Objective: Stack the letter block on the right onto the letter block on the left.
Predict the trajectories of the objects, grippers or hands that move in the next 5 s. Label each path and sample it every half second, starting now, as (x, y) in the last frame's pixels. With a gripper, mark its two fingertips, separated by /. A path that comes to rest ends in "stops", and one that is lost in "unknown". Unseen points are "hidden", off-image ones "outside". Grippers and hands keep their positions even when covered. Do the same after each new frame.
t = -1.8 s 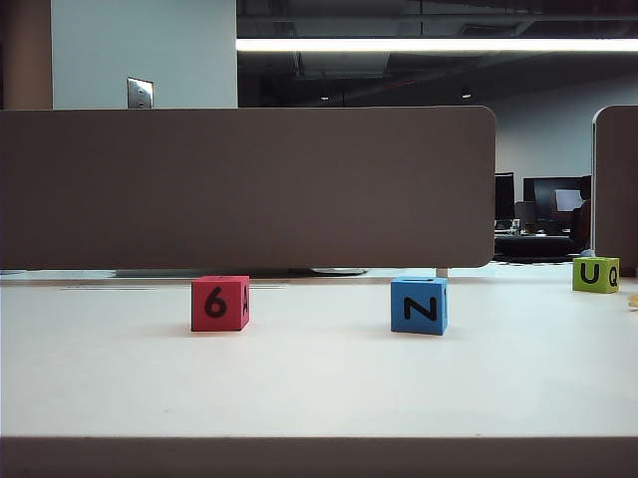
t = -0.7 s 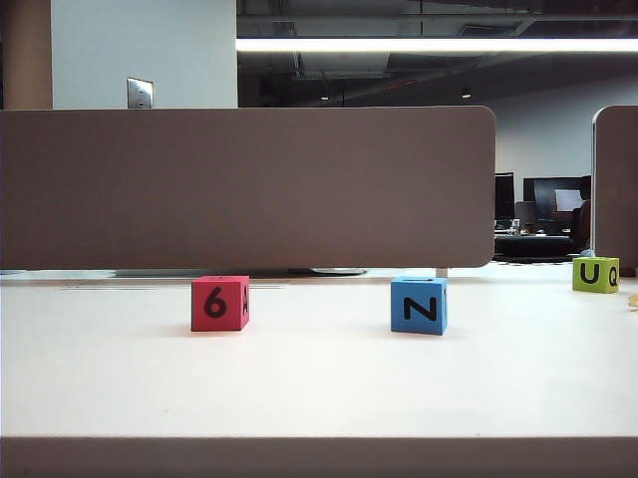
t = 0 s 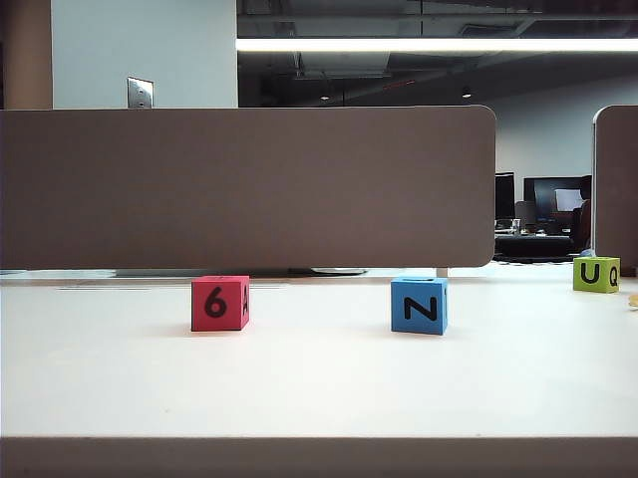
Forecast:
blue letter block: (419, 306) (419, 306) (419, 306) (419, 306) (419, 306) (419, 306) (419, 306) (418, 306) (367, 202) (280, 138) (239, 192)
robot's left gripper: outside outside (44, 20)/(46, 19) (98, 128)/(131, 122) (103, 146)/(137, 137) (96, 163)/(130, 152) (96, 164)/(130, 152) (96, 164)/(130, 152) (98, 153)/(132, 142) (100, 146)/(134, 135) (100, 146)/(133, 135)
robot's right gripper: outside outside (606, 1)/(607, 1) (398, 111)/(457, 137) (395, 245)/(443, 238) (387, 286)/(432, 277) (395, 306)/(440, 298) (403, 305)/(433, 300) (364, 213)/(395, 215) (261, 125)/(295, 131) (207, 207)/(243, 207)

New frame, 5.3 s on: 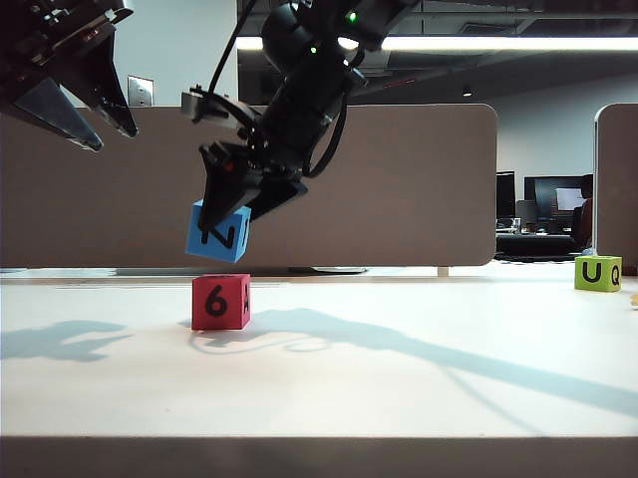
blue letter block: (218, 231) (213, 250) stops
robot's left gripper: (99, 147)/(133, 136) (98, 148)/(132, 137) (98, 148)/(132, 137) (107, 112)/(107, 112) outside outside outside outside outside outside outside
robot's right gripper: (203, 228)/(239, 223) (201, 241)/(242, 234) (208, 205)/(254, 202) (286, 85)/(286, 85) (433, 118)/(434, 118) (523, 2)/(524, 3) outside outside outside outside outside

